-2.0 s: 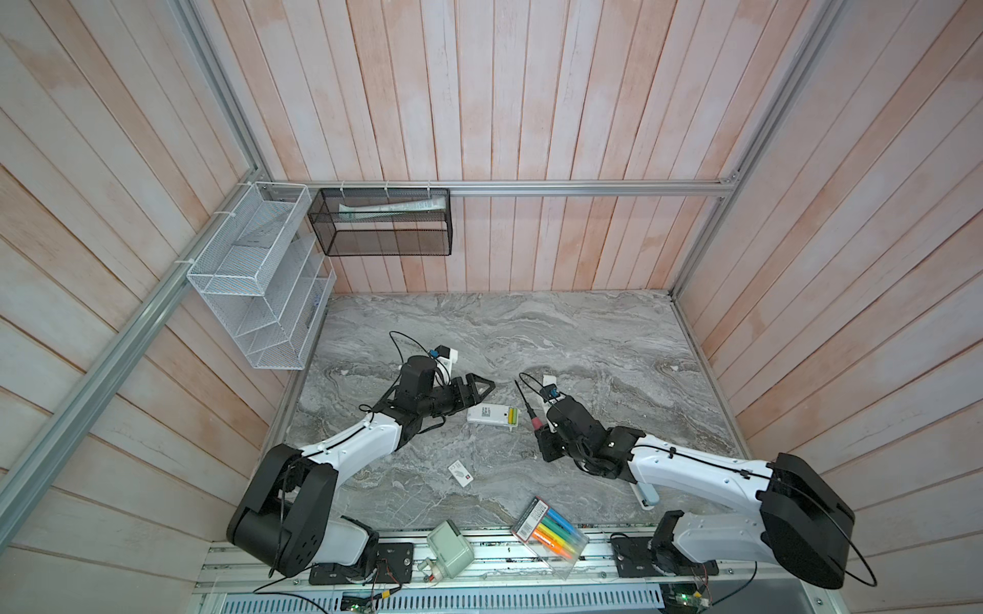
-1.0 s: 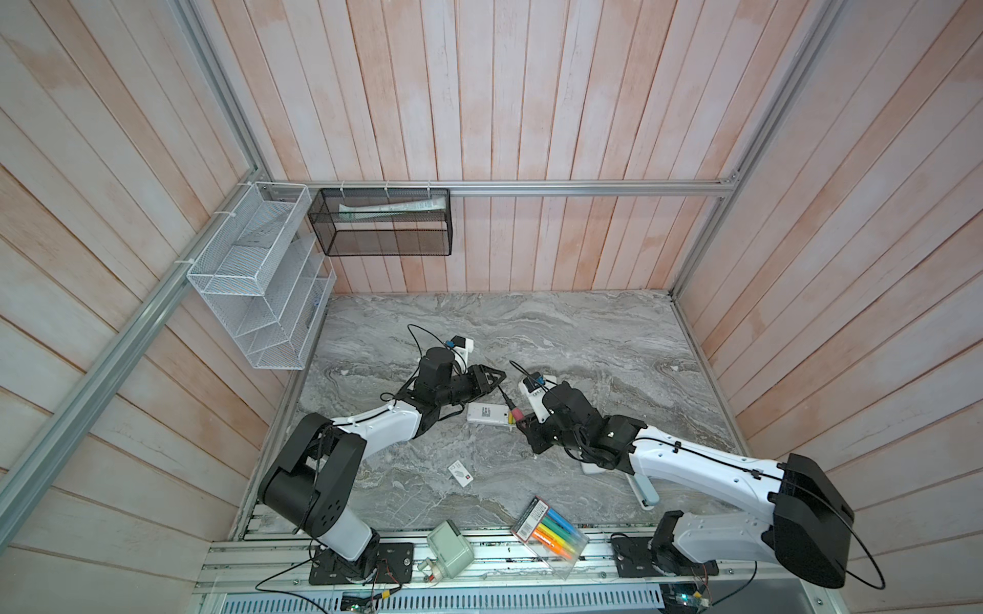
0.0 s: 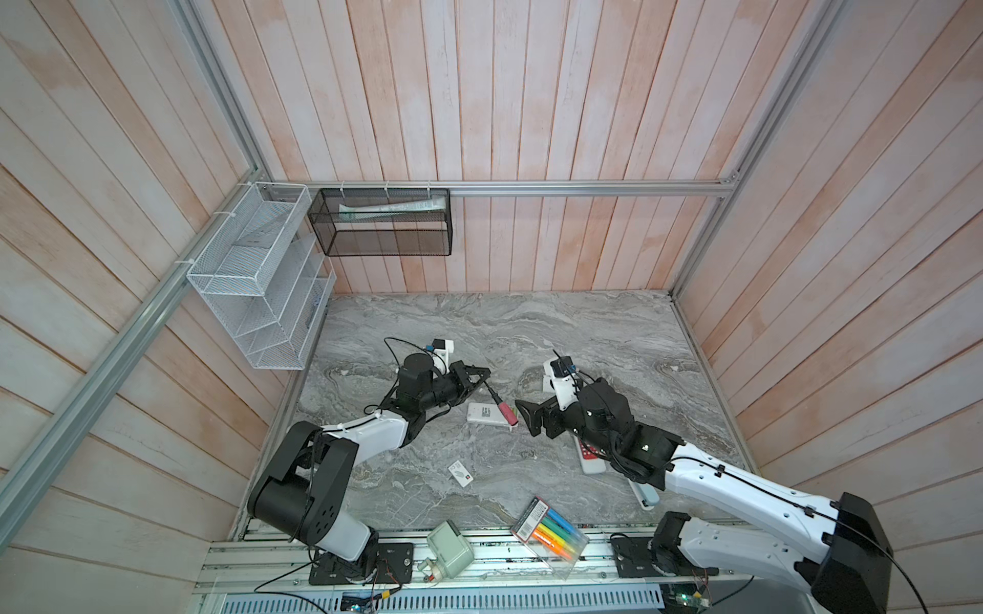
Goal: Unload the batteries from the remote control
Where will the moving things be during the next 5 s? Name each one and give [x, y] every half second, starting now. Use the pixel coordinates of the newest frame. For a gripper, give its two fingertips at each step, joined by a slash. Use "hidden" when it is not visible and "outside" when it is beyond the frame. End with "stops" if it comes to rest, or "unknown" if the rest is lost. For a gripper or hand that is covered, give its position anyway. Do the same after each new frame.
red-handled screwdriver: [499, 402] [502, 392] [501, 388] [501, 388] [501, 387] [503, 384] [516, 386] [531, 390] [541, 391] stops
left gripper: [490, 370]/[485, 379] [487, 362]/[484, 371] [485, 360]/[482, 369] [485, 359]/[482, 368] [487, 357]/[481, 371] [491, 352]/[478, 376] [491, 368]/[476, 392] [490, 388]/[473, 411] [490, 405]/[471, 425] [491, 417]/[469, 432] [491, 423]/[468, 435]
right gripper: [516, 402]/[533, 433] [515, 398]/[531, 415] [504, 400]/[518, 396] [501, 398]/[515, 391] [502, 396]/[515, 389] [510, 397]/[521, 391] [523, 400]/[533, 394] [538, 403]/[548, 397] [548, 405]/[557, 399] stops

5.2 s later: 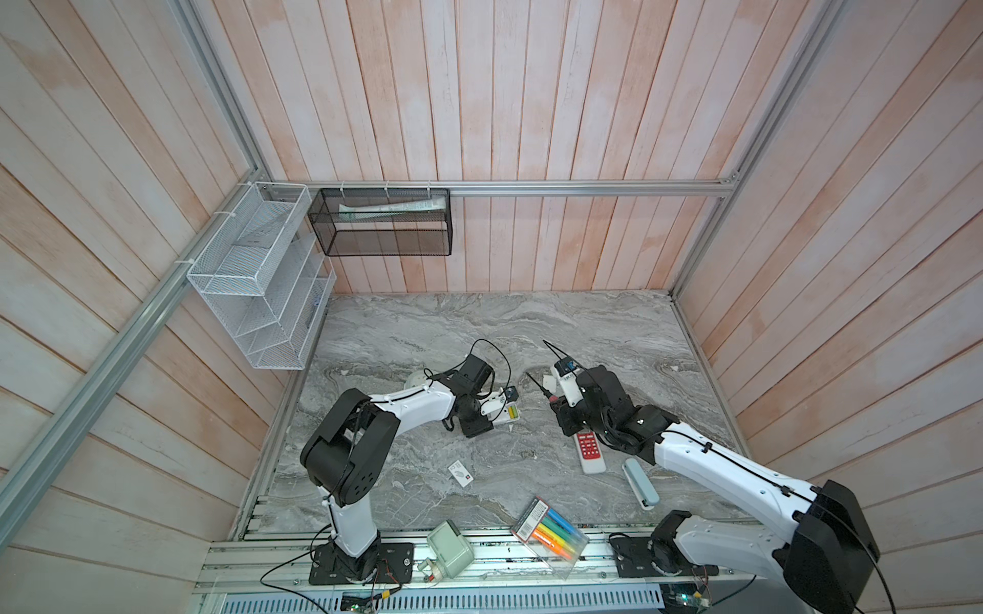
red-handled screwdriver: [544, 391] [541, 398] [532, 410] [523, 422] [516, 431] stops
left gripper: [491, 424]/[468, 436] [484, 425]/[461, 437] [480, 427]/[456, 440] stops
right gripper: [550, 405]/[559, 399] [545, 410]/[556, 404] [538, 421]/[548, 415] [530, 433]/[540, 427] [524, 442]/[533, 436] [524, 444]/[533, 438] [524, 446]/[533, 440] [523, 451]/[533, 445] stops

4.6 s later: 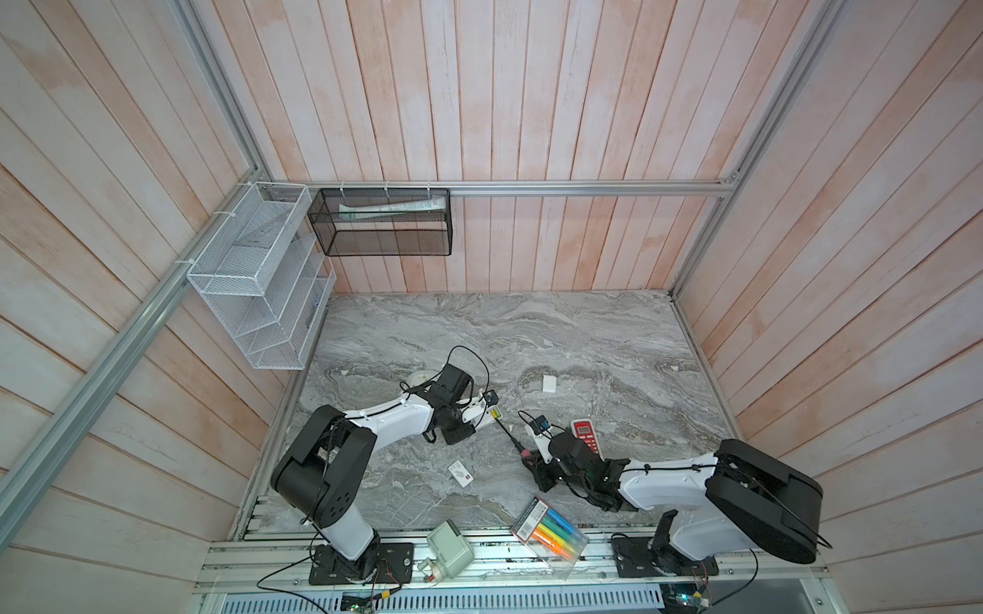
red-handled screwdriver: [515, 441] [515, 433] [517, 430] [519, 429] [521, 430] [523, 422] [525, 414] [521, 426] [514, 431] stops
yellow battery: [495, 414] [496, 411] [499, 410] [511, 411] [530, 414] hidden hidden hidden hidden hidden hidden
right gripper: [522, 459]/[531, 453] [519, 453]/[530, 447] [520, 450]/[531, 444] [522, 449]/[532, 443] [524, 450]/[534, 444] [526, 441]/[536, 435] [528, 432]/[538, 426] [525, 441]/[536, 435] [518, 445]/[528, 439] [514, 441]/[523, 435] [510, 441]/[519, 434]

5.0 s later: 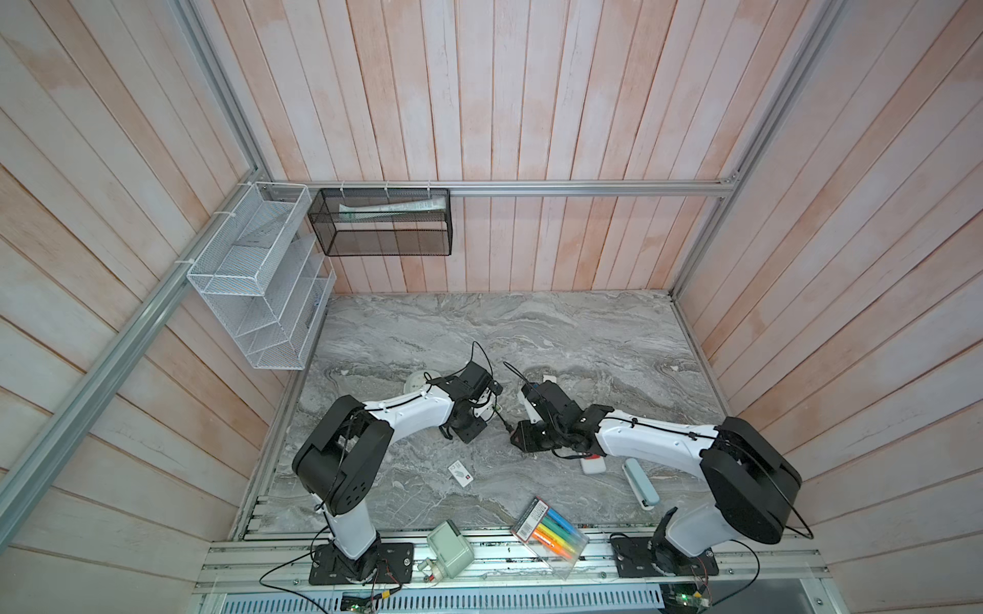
red-handled screwdriver: [508, 428] [507, 427] [505, 427] [507, 427] [508, 427] [537, 415] [570, 399] [587, 392] stops
white remote control: [476, 414] [476, 414] [476, 414] [476, 414] [476, 414] [472, 410] [466, 405] [460, 400] stops
green battery: hidden hidden hidden hidden [505, 401] [526, 400] [540, 401] [550, 401] [557, 401] [562, 402] [565, 402]
left gripper: [487, 425]/[465, 444] [487, 425]/[465, 444] [487, 425]/[465, 444] [487, 425]/[465, 444] [487, 425]/[465, 444] [484, 422]/[463, 440] [479, 417]/[460, 435] [473, 410]/[455, 430] [472, 407]/[455, 429] [478, 407]/[461, 429] [487, 401]/[469, 424]
right gripper: [510, 441]/[519, 434] [507, 439]/[516, 433] [505, 439]/[515, 433] [507, 439]/[517, 433] [508, 439]/[519, 433] [537, 423]/[546, 417] [568, 406]/[578, 401] [584, 402]/[594, 398] stops

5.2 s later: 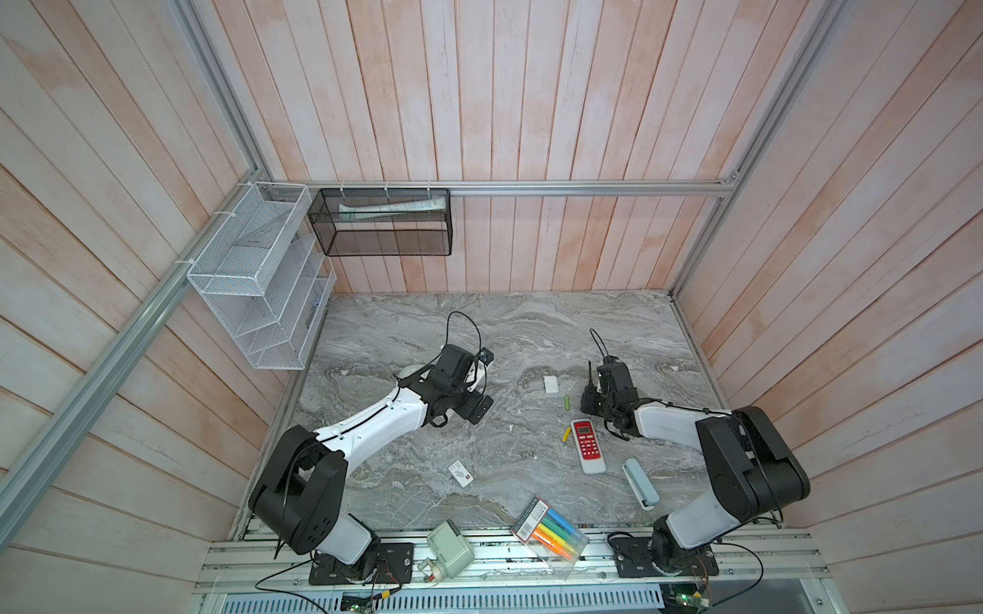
red and white remote control: [588, 445] [588, 445] [588, 445] [588, 445] [588, 445] [583, 439] [573, 422] [542, 404] [525, 399] stops
left gripper: [493, 399]/[475, 424] [495, 396]/[479, 424] [491, 394]/[481, 424] [491, 393]/[482, 422] [491, 393]/[482, 422] [495, 393]/[484, 422] [504, 394]/[490, 421] [521, 387]/[502, 411] [527, 385]/[510, 405] [522, 382]/[511, 399] [518, 380]/[510, 394]
right gripper: [581, 402]/[596, 396] [582, 405]/[588, 388] [578, 416]/[584, 396] [573, 449]/[576, 428] [574, 454]/[594, 451] [571, 447]/[590, 443] [562, 430]/[581, 424] [533, 414]/[551, 407] [518, 410]/[536, 402] [511, 406]/[530, 399] [508, 404]/[528, 396]

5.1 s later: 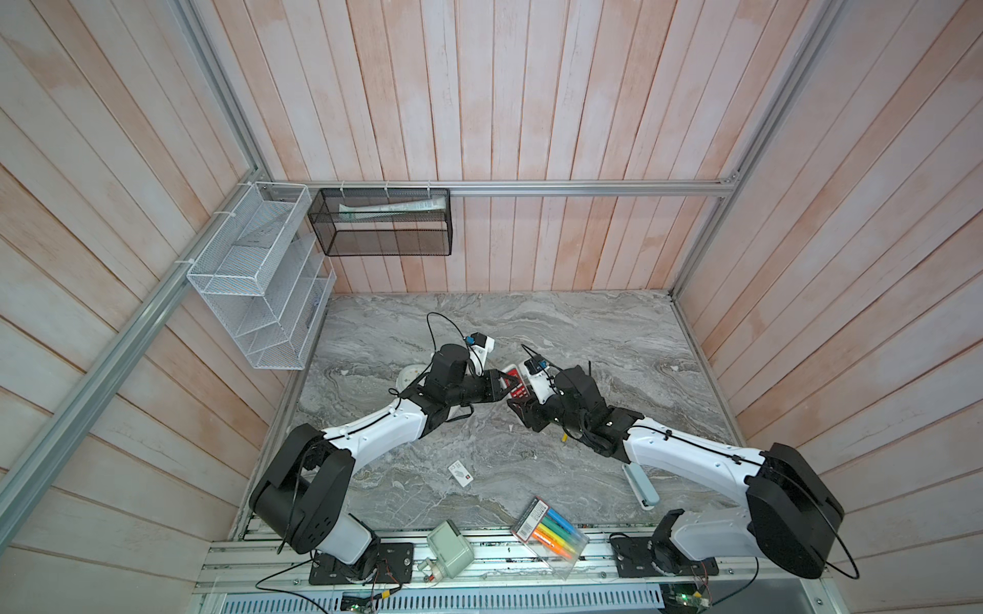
red and white remote control: [521, 393] [519, 391] [513, 385] [500, 379] [495, 374] [495, 373] [497, 373] [499, 373] stops
left gripper: [518, 379]/[510, 393] [516, 379]/[508, 391] [510, 373]/[503, 386] [494, 367]/[488, 381] [487, 360]/[481, 374] [487, 359]/[481, 373] [490, 361]/[483, 375] [491, 362]/[484, 376] [491, 358]/[482, 375] [488, 347]/[476, 371] [465, 341]/[458, 370]
right gripper: [508, 404]/[528, 396] [507, 402]/[528, 394] [504, 400]/[525, 393] [506, 397]/[526, 392] [498, 402]/[525, 382] [498, 400]/[517, 380] [499, 394]/[514, 379] [499, 390]/[511, 377] [499, 388]/[510, 376] stops

